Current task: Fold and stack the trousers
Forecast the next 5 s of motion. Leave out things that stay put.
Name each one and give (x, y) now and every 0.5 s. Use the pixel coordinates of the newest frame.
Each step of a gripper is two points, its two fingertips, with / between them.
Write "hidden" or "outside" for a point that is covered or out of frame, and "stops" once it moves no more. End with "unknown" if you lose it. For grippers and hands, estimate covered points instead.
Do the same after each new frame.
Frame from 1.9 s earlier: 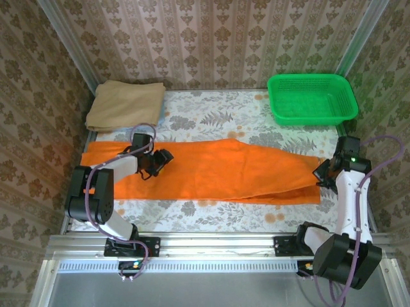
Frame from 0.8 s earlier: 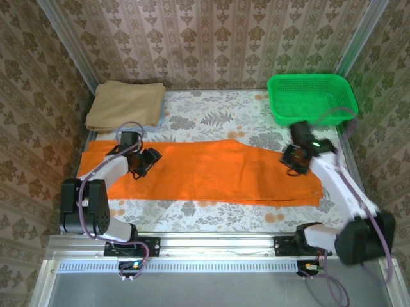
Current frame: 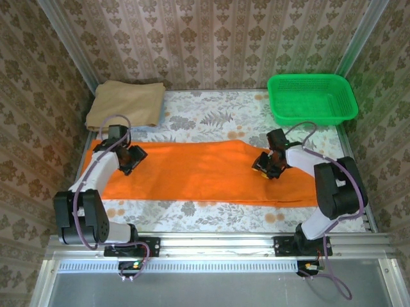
orange trousers: (203, 173) (214, 175) (224, 177) (229, 179) (230, 179) (230, 179) (230, 179) (230, 179) (229, 178) (225, 175) (223, 173)
robot's left gripper: (133, 167)/(143, 157) (129, 160)/(139, 149) (115, 157)/(124, 146) (95, 151)/(105, 143) (109, 154)/(117, 151) (114, 158)/(122, 155) (112, 159)/(121, 155) (117, 157)/(118, 156) (114, 149)/(115, 149) (110, 136)/(111, 136) (112, 128)/(112, 128)
robot's right gripper: (256, 169)/(263, 174) (243, 159)/(252, 162) (211, 178)/(219, 177) (232, 182)/(241, 181) (230, 187)/(240, 187) (230, 187)/(240, 187) (231, 187)/(240, 187) (232, 188)/(241, 188) (232, 188)/(241, 188) (233, 187)/(243, 187) (236, 187)/(247, 187)

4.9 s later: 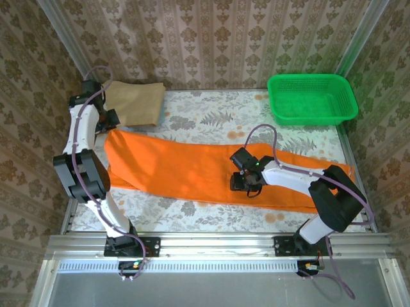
robot's left gripper: (111, 129)/(111, 129) (107, 127)/(108, 127) (96, 143)/(116, 135) (122, 167)/(123, 166) (113, 165)/(117, 160) (117, 165)/(119, 163) (114, 162)/(115, 162) (104, 186)/(105, 185) (91, 164)/(101, 154) (111, 148)/(119, 144) (113, 146)/(113, 146)

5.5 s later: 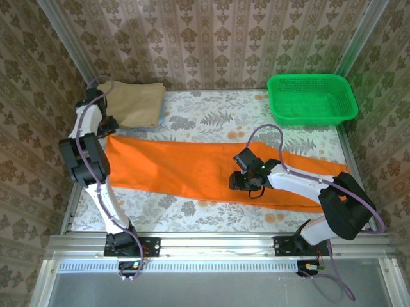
orange trousers: (221, 173) (222, 173) (222, 173) (222, 173) (222, 173) (225, 174) (240, 176) (243, 176) (242, 177) stops
robot's left gripper: (108, 135)/(110, 134) (98, 154)/(116, 147) (113, 162)/(121, 159) (117, 160)/(118, 160) (99, 147)/(117, 139) (110, 139)/(128, 131) (124, 154)/(141, 149) (130, 167)/(144, 164) (138, 167)/(138, 167) (135, 158)/(136, 158) (123, 166)/(134, 164)
robot's right gripper: (233, 184)/(243, 185) (232, 184)/(243, 185) (234, 180)/(244, 180) (238, 177)/(249, 178) (227, 175)/(238, 175) (203, 181)/(213, 181) (230, 181)/(240, 183) (235, 182)/(245, 184) (237, 179)/(247, 181) (239, 180)/(249, 182) (240, 181)/(250, 183)

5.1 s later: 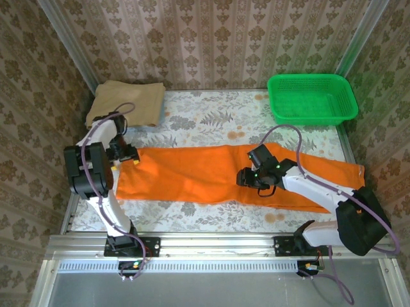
orange trousers: (240, 177) (240, 177) (240, 177) (242, 177) (250, 177) (259, 177) (266, 177) (271, 177) (275, 177) stops
robot's left gripper: (117, 168)/(134, 164) (119, 170)/(134, 163) (124, 170)/(132, 165) (135, 167)/(136, 166) (144, 149)/(145, 148) (193, 151)/(194, 150) (218, 153)/(219, 152) (235, 155)/(236, 154) (254, 156)/(255, 155) (245, 153)/(265, 142) (185, 173)/(199, 170)
robot's right gripper: (240, 181)/(250, 183) (239, 180)/(250, 182) (242, 177)/(253, 179) (246, 175)/(257, 178) (257, 176)/(269, 179) (261, 175)/(272, 179) (263, 175)/(274, 179) (265, 176)/(276, 179) (267, 176)/(279, 180) (268, 171)/(280, 175) (244, 165)/(258, 165)

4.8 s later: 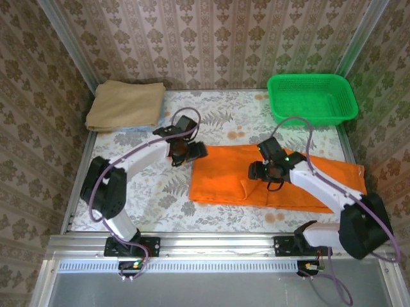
orange trousers: (275, 177) (277, 177) (273, 176) (257, 173) (232, 170) (206, 167) (214, 167) (220, 169) (225, 167) stops
robot's left gripper: (187, 161)/(203, 155) (190, 176)/(194, 174) (203, 172)/(203, 172) (179, 157)/(179, 156) (127, 148)/(127, 148) (146, 134)/(147, 134) (220, 132)/(221, 132) (247, 151)/(248, 151) (255, 159)/(273, 158) (177, 148)/(198, 145) (174, 172)/(192, 168)
robot's right gripper: (252, 174)/(266, 175) (250, 175)/(264, 173) (271, 179)/(285, 179) (269, 174)/(283, 176) (271, 167)/(285, 171) (272, 174)/(285, 180) (272, 168)/(283, 175) (279, 158)/(289, 167) (281, 156)/(292, 165) (259, 168)/(273, 175) (257, 173)/(273, 180)

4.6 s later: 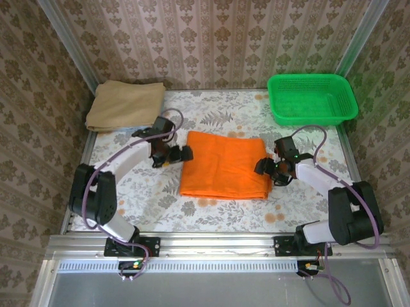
orange trousers: (225, 167) (225, 167) (225, 167) (225, 167) (222, 166) (206, 164) (200, 163) (200, 163) (199, 163) (184, 165) (179, 159)
robot's left gripper: (170, 163)/(190, 159) (173, 171)/(191, 167) (173, 171)/(188, 166) (168, 162)/(182, 155) (195, 167)/(209, 162) (164, 160)/(177, 152) (151, 152)/(166, 144) (152, 167)/(162, 161) (159, 165)/(171, 158) (164, 165)/(164, 165) (149, 128)/(150, 128)
robot's right gripper: (258, 171)/(272, 178) (257, 173)/(273, 180) (261, 171)/(278, 179) (256, 172)/(273, 180) (256, 165)/(272, 173) (252, 158)/(269, 166) (231, 160)/(250, 166) (232, 164)/(246, 170) (228, 163)/(238, 169) (208, 168)/(209, 168) (203, 145)/(204, 145)

